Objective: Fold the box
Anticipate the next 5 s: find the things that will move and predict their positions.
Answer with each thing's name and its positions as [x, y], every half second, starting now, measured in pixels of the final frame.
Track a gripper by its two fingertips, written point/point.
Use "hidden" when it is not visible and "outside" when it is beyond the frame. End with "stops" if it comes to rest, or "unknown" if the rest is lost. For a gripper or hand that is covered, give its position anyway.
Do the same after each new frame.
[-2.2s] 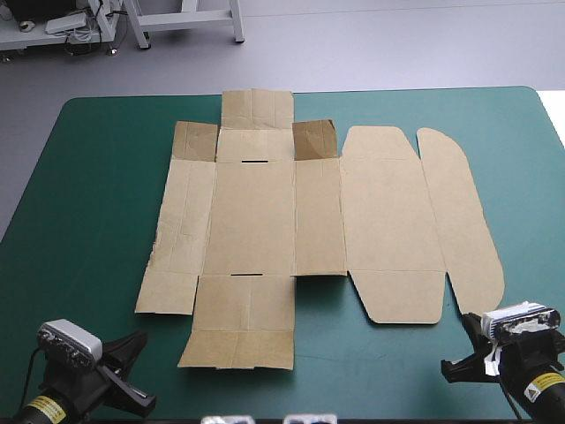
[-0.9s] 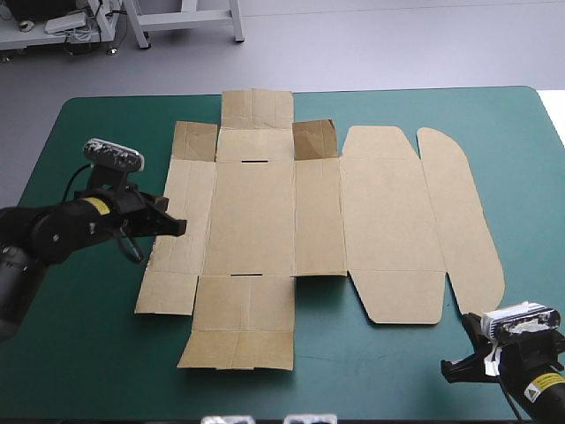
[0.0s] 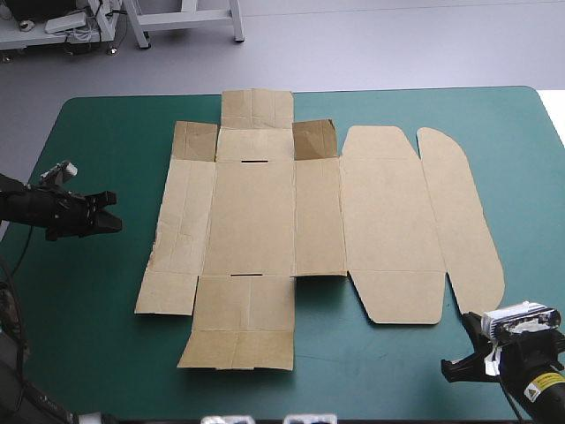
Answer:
brown cardboard box: [314, 230] [314, 230] [314, 230] [309, 226] [304, 226] [318, 259] [338, 282] [344, 288] [333, 291] stops
left gripper: [116, 198]/[122, 225] [136, 231]/[118, 243] [158, 237]/[138, 254] [170, 231]/[158, 241] [185, 223]/[180, 226] [237, 181]/[234, 187] [281, 163]/[279, 171] [293, 171]/[292, 180] [282, 181]/[282, 189] [275, 187]/[275, 195] [275, 187]/[275, 195]
right gripper: [443, 367]/[465, 316] [442, 366]/[464, 314] [442, 366]/[464, 314] [442, 366]/[464, 314] [442, 366]/[464, 314] [442, 366]/[464, 314] [449, 352]/[475, 303] [460, 284]/[490, 243] [442, 191]/[475, 175] [429, 151]/[454, 165] [439, 157]/[454, 179]

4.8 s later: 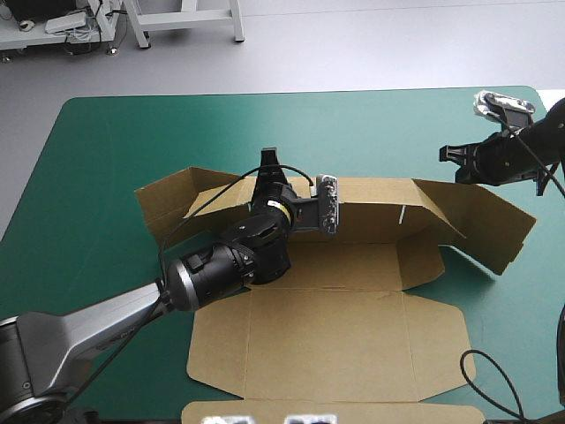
brown cardboard box: [332, 291] [331, 292] [325, 292] [320, 293] [314, 293] [309, 291] [308, 290] [308, 289] stops
left gripper: [275, 187]/[275, 195] [275, 187]/[275, 195] [275, 188]/[275, 196] [274, 188]/[274, 196] [275, 188]/[275, 196] [281, 187]/[281, 196] [282, 187]/[282, 196] [282, 187]/[282, 196] [282, 186]/[282, 195] [282, 184]/[282, 194] [283, 179]/[283, 199]
right gripper: [441, 155]/[456, 178] [437, 160]/[451, 181] [437, 172]/[450, 192] [437, 184]/[449, 202] [433, 205]/[443, 221] [418, 243]/[422, 258] [409, 251]/[425, 276] [406, 257]/[423, 279] [404, 254]/[419, 261] [402, 250]/[415, 244] [401, 248]/[411, 231]

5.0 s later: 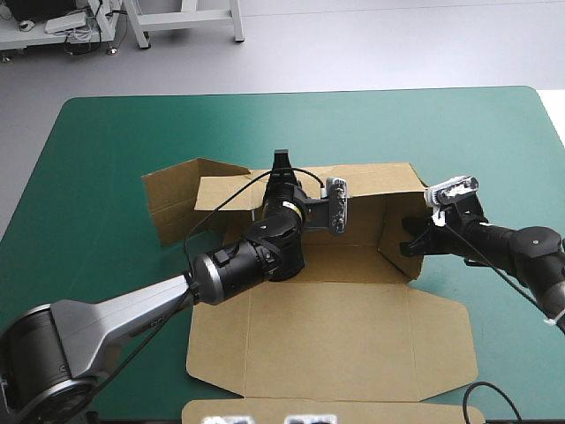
brown cardboard box: [311, 285] [311, 285] [311, 284] [311, 284] [316, 285] [321, 288] [321, 288] [321, 288] [321, 287] [326, 276] [317, 253]
left gripper: [282, 179]/[282, 198] [294, 170]/[293, 215] [318, 181]/[325, 218] [181, 119]/[203, 130] [120, 146]/[102, 149] [107, 158]/[88, 167] [114, 168]/[93, 183] [126, 173]/[112, 191] [130, 171]/[120, 191] [91, 166]/[85, 190] [75, 151]/[72, 173]
right gripper: [401, 248]/[411, 231] [400, 247]/[411, 231] [400, 246]/[411, 230] [400, 233]/[412, 226] [388, 203]/[401, 209] [376, 175]/[393, 182] [388, 148]/[414, 157] [374, 176]/[396, 188] [364, 196]/[382, 208] [365, 178]/[380, 190] [371, 151]/[385, 162]

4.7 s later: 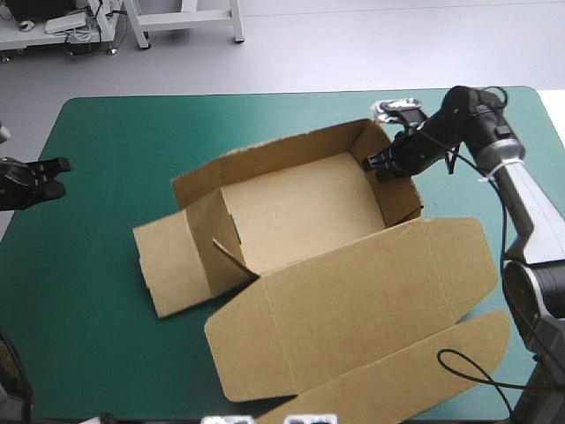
brown cardboard box: [328, 270] [309, 240] [289, 211] [269, 181] [289, 183] [309, 185] [313, 180] [314, 179] [313, 180] [312, 189] [306, 210]
left gripper: [70, 164]/[65, 190] [79, 142]/[76, 162] [89, 121]/[87, 134] [99, 99]/[97, 106] [145, 91]/[143, 97] [190, 83]/[189, 89] [214, 90]/[214, 97] [227, 102]/[227, 109] [229, 107]/[229, 114] [229, 117]/[228, 124] [221, 135]/[219, 142]
right gripper: [366, 166]/[380, 178] [374, 141]/[388, 151] [381, 116]/[396, 124] [388, 91]/[403, 96] [388, 89]/[403, 95] [388, 88]/[403, 94] [386, 88]/[402, 95] [386, 88]/[401, 95] [384, 90]/[400, 97] [375, 95]/[392, 101] [352, 106]/[372, 112]

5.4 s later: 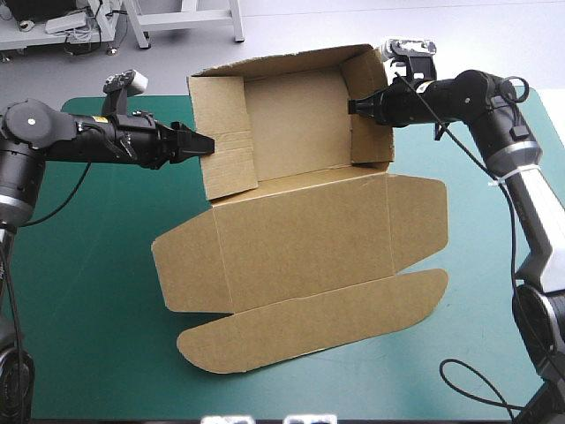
brown cardboard box: [300, 210] [288, 210] [286, 216] [288, 242] [296, 268] [298, 279] [298, 276] [299, 276] [307, 274] [316, 269] [315, 269]
left gripper: [215, 143]/[212, 151] [211, 142]/[198, 153] [212, 143]/[194, 155] [224, 160]/[201, 172] [238, 182]/[215, 195] [243, 190]/[223, 203] [245, 189]/[224, 202] [250, 196]/[226, 204] [256, 202]/[224, 202] [259, 195]/[225, 195] [256, 184]/[222, 182]
right gripper: [349, 107]/[369, 114] [338, 114]/[361, 122] [336, 121]/[360, 129] [336, 143]/[361, 153] [337, 166]/[364, 177] [339, 182]/[365, 193] [339, 185]/[364, 195] [335, 188]/[361, 199] [333, 181]/[361, 190] [330, 163]/[358, 171] [325, 149]/[354, 158]

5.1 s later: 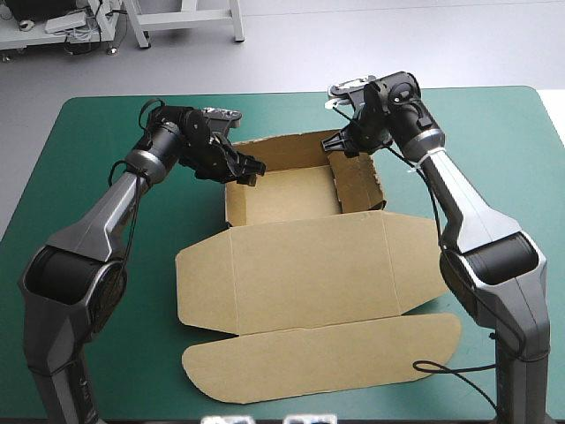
brown cardboard box: [314, 269] [314, 269] [314, 269] [314, 269] [314, 269] [314, 269] [334, 260] [386, 237] [453, 237] [461, 255] [459, 260]
left gripper: [255, 181]/[221, 179] [242, 151]/[210, 153] [217, 124]/[188, 122] [172, 155]/[157, 125] [151, 267]/[134, 228] [141, 348]/[127, 300] [144, 377]/[129, 330] stops
right gripper: [324, 147]/[353, 155] [327, 130]/[357, 140] [338, 116]/[367, 128] [348, 125]/[370, 140] [338, 147]/[359, 164] [339, 160]/[360, 177] [363, 159]/[387, 172] [408, 130]/[441, 140] [515, 135]/[545, 159] [532, 165]/[556, 194] [524, 179]/[548, 212]

